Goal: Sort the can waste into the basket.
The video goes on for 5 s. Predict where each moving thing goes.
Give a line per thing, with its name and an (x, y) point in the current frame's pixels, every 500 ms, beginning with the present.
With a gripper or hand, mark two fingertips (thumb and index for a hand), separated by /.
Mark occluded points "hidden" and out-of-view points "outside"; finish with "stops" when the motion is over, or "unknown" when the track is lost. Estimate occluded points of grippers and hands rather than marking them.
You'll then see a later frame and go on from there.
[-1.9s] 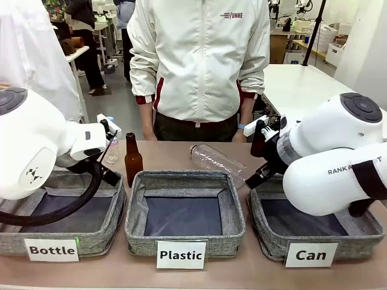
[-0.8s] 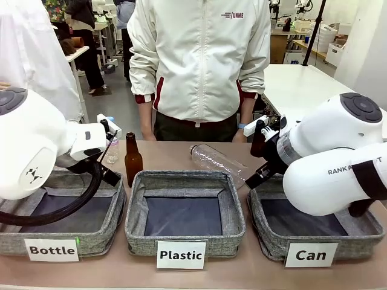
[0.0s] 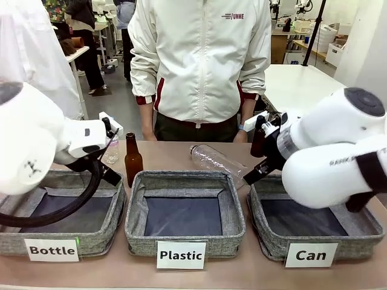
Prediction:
small plastic bottle with blue cap: (110, 141) (110, 141) (110, 141) (110, 141) (110, 141) (110, 141) (110, 141) (118, 128) (151, 111) (170, 141) (183, 182)
hand on the left: (155, 143)/(152, 151) (155, 143)/(152, 151) (155, 143)/(152, 151) (154, 142)/(151, 150) (158, 127)/(156, 134) (137, 120)/(121, 123) (123, 133)/(97, 138) (129, 127)/(108, 133) (157, 102)/(145, 120) (170, 107)/(158, 128) (177, 122)/(164, 141)
robot's left gripper: (117, 184)/(97, 170) (62, 166)/(48, 156) outside outside outside outside outside/(0, 127) (46, 115)/(43, 125) outside outside outside
robot's right gripper: (266, 168)/(245, 182) (309, 152)/(290, 151) outside outside outside stops

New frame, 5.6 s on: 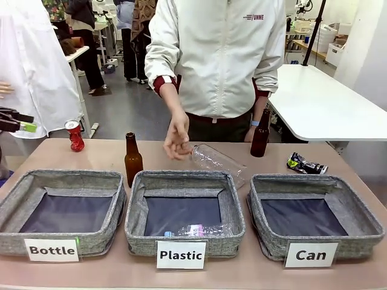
crushed red can: (75, 135) (75, 135) (75, 135) (75, 135) (75, 135) (75, 135) (75, 135) (75, 135) (75, 135) (77, 134) (62, 117)
small plastic bottle with blue cap: (199, 232) (199, 226) (198, 219) (201, 217) stops
dark brown glass bottle: (261, 134) (261, 134) (261, 134) (261, 134) (261, 134) (261, 134) (261, 134) (236, 128) (216, 111) (210, 106) (204, 99)
hand on the left: (187, 139)/(171, 158) (170, 140)/(160, 154) (154, 142)/(149, 151) (152, 142)/(148, 150) (153, 142)/(149, 150) (159, 142)/(155, 150) (166, 143)/(162, 150) (170, 141)/(166, 150) (189, 120)/(189, 128) (213, 98)/(203, 117) (208, 92)/(201, 110)
hand on the right: (244, 143)/(248, 150) (236, 142)/(239, 149) (227, 141)/(231, 149) (224, 143)/(228, 150) (231, 140)/(235, 146) (241, 137)/(247, 147) (251, 135)/(260, 149) (228, 125)/(224, 135) (217, 108)/(206, 122) (213, 100)/(198, 117) (215, 116)/(213, 123)
robot's left gripper: (37, 131)/(35, 120) (41, 139)/(40, 124) (44, 141)/(43, 127) (56, 144)/(55, 130) (63, 145)/(64, 132) (70, 145)/(71, 132) (78, 145)/(79, 133) (79, 144)/(81, 133) (86, 138)/(86, 136) (86, 137)/(87, 133) (71, 119)/(72, 115)

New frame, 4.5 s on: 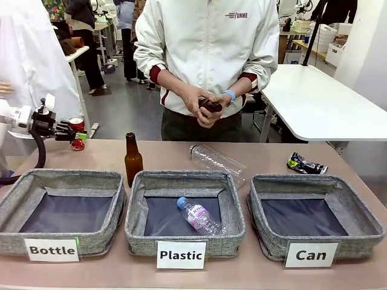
crushed red can: (77, 134) (62, 117) (11, 123) (29, 129) hidden hidden hidden (4, 116) (64, 130) (87, 132) (95, 127)
dark brown glass bottle: (210, 106) (204, 99) (175, 82) (100, 138) (82, 197) (84, 203) stops
hand on the left: (213, 98)/(203, 117) (208, 92)/(201, 110) (182, 74)/(178, 95) (115, 129)/(87, 142) (96, 188)/(67, 199) (95, 192)/(68, 202) (131, 121)/(125, 129) (154, 141)/(150, 149) (145, 141)/(141, 149) (146, 142)/(142, 150) (154, 142)/(150, 150)
hand on the right: (213, 100)/(198, 117) (215, 116)/(213, 123) (237, 143)/(241, 151) (232, 142)/(236, 150) (233, 141)/(236, 148) (233, 140)/(236, 147) (227, 141)/(230, 149) (219, 141)/(223, 149) (222, 141)/(226, 149) (224, 142)/(228, 150) (226, 142)/(230, 151)
robot's left gripper: (86, 137)/(87, 133) (71, 119)/(72, 115) (23, 131)/(30, 124) (23, 135)/(30, 127) outside outside outside outside/(10, 105) (83, 137)/(87, 129) (116, 144)/(119, 136) (106, 139)/(110, 131)

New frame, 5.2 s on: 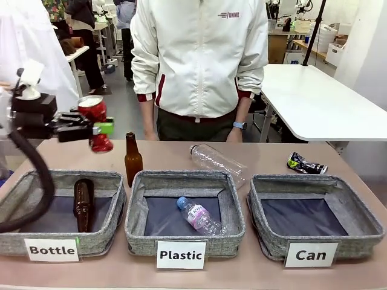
crushed red can: (96, 124) (193, 123) (226, 131) (259, 140) (275, 145) (295, 166) (307, 192) (309, 212) (309, 221) stops
amber glass bottle: (134, 161) (134, 161) (134, 160) (135, 160) hidden (171, 106) (157, 116) (133, 132) (80, 168) (47, 199) (45, 208)
hand on the left: (158, 141)/(154, 150) (162, 139)/(157, 147) (156, 149)/(145, 159) (150, 160)/(133, 171) outside (175, 100)/(166, 117) (165, 110)/(152, 124) (149, 125)/(128, 135) (101, 156)/(79, 165) (69, 185)/(41, 195) (75, 176)/(46, 182)
robot's left gripper: (119, 126)/(119, 121) (244, 143)/(239, 135) (284, 156)/(281, 147) (284, 156)/(281, 147) (285, 159)/(282, 151) (313, 185)/(308, 175) (318, 196)/(311, 174) (326, 197)/(319, 175) (326, 196)/(316, 170) (261, 194)/(256, 171) (247, 197)/(245, 172)

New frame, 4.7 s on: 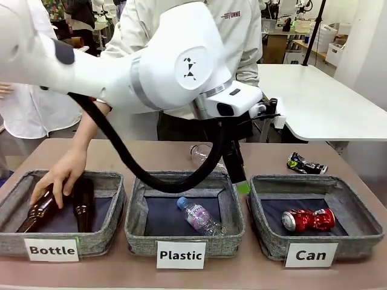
hand on the left: (67, 194)/(32, 203) (81, 164)/(56, 168) (106, 152)/(89, 157) (134, 146)/(125, 153) (145, 142)/(141, 150) (149, 142)/(145, 150) (154, 142)/(150, 150) (163, 142)/(158, 150) (167, 142)/(163, 150) stops
hand on the right: outside outside outside outside (218, 141)/(223, 149) (221, 141)/(225, 149) (224, 141)/(228, 149) (229, 140)/(231, 148) (228, 133)/(227, 140) (221, 137)/(222, 147) (217, 136)/(216, 150)
robot's left gripper: (245, 191)/(242, 168) (248, 197)/(245, 172) (238, 188)/(237, 164) (137, 146)/(138, 130) (14, 164)/(14, 171) outside outside stops

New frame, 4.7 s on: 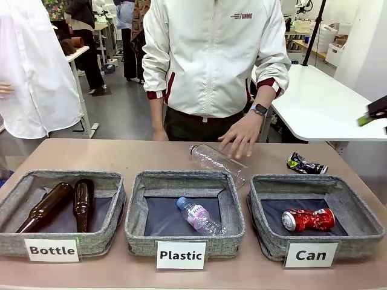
small plastic bottle with blue cap: (201, 217) (201, 217) (201, 217) (201, 217) (201, 217) (204, 215) (210, 207) stops
large clear plastic bottle: (219, 165) (213, 154) (206, 144) (200, 139) (193, 160) (187, 184) (181, 211) stops
hand on the left: (167, 142)/(164, 150) (166, 142)/(163, 150) (165, 142)/(161, 150) (163, 142)/(160, 151) (160, 142)/(157, 151) (158, 142)/(154, 151) (157, 142)/(153, 150) (153, 142)/(149, 150) (152, 142)/(149, 150) (153, 142)/(149, 150) (158, 142)/(155, 150)
hand on the right: (219, 139)/(220, 149) (216, 134)/(213, 150) (212, 129)/(207, 151) (209, 129)/(201, 155) (207, 151)/(192, 173) (203, 157)/(185, 173) (200, 141)/(181, 149) (208, 131)/(211, 137) (218, 137)/(221, 144) (227, 142)/(230, 149) (229, 140)/(233, 145)
robot's right gripper: (383, 132)/(357, 123) outside outside outside (369, 132)/(352, 125) (370, 132)/(353, 125) (333, 137)/(313, 138) (319, 152)/(300, 156) (309, 165)/(289, 170) (310, 169)/(290, 174) (299, 171)/(292, 173)

